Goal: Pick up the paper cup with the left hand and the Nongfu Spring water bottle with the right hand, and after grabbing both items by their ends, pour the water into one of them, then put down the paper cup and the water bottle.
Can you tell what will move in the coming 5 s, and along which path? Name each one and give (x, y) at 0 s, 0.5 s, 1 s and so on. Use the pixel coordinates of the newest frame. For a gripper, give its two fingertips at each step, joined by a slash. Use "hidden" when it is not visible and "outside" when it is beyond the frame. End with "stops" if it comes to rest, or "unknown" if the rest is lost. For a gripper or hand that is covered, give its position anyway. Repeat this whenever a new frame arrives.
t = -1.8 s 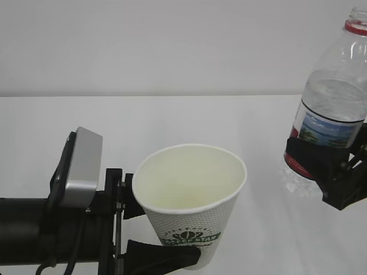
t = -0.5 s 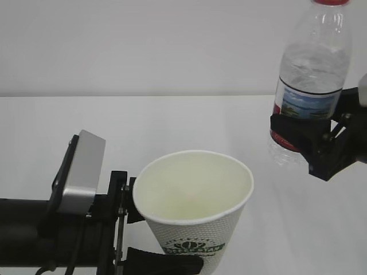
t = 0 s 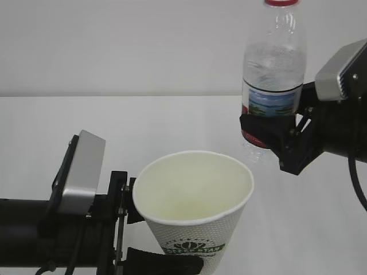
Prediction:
white paper cup with green logo: (193, 209) (193, 210) (194, 213) (194, 217) (195, 217) (193, 207) (192, 202) (192, 201) (191, 197) (187, 185) (186, 183)
clear water bottle with red neck ring: (273, 79) (246, 80) (241, 82) (237, 83) (232, 84) (231, 82) (229, 82) (225, 81) (224, 87) stops
robot's left gripper: (188, 213)/(195, 258) (188, 213)/(195, 258) (188, 213)/(195, 258) (190, 222)/(195, 270) (187, 222)/(192, 268) (184, 216)/(191, 259) (187, 205)/(195, 246) (187, 206)/(195, 247) (186, 205)/(194, 246) (179, 189)/(191, 225) (179, 188)/(191, 224)
robot's right gripper: (245, 126)/(266, 102) (224, 128)/(241, 101) (219, 127)/(233, 93) (222, 130)/(234, 93) (223, 130)/(233, 91) (226, 122)/(236, 82) (223, 103)/(234, 62) (224, 107)/(231, 66) (227, 108)/(231, 68) (228, 108)/(231, 68) (229, 96)/(231, 56)

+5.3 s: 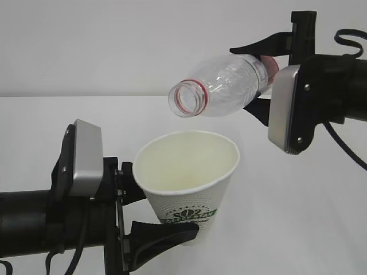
white paper cup with green logo: (186, 183) (185, 182) (183, 174) stops
robot's left gripper: (179, 188)/(191, 224) (178, 188)/(190, 223) (176, 182)/(189, 215) stops
robot's right gripper: (233, 97)/(234, 57) (235, 98)/(235, 59) (236, 97)/(235, 59) (236, 89)/(235, 50) stops

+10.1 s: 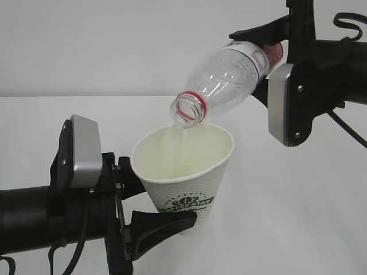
robot's left gripper: (176, 180)/(189, 213) (176, 181)/(189, 213) (173, 176)/(187, 206) (172, 175)/(186, 205) (172, 175)/(186, 205) (172, 175)/(186, 205) (172, 175)/(186, 205) (173, 177)/(186, 207) stops

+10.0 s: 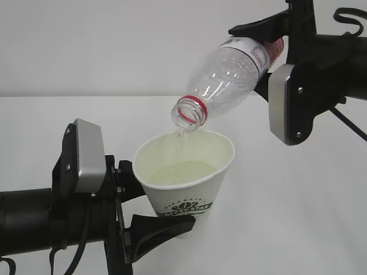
clear water bottle with red neck ring: (228, 80) (228, 80) (228, 80) (228, 81) (228, 81) (228, 81) (228, 81) (228, 79) (227, 69) (225, 54) (227, 42)

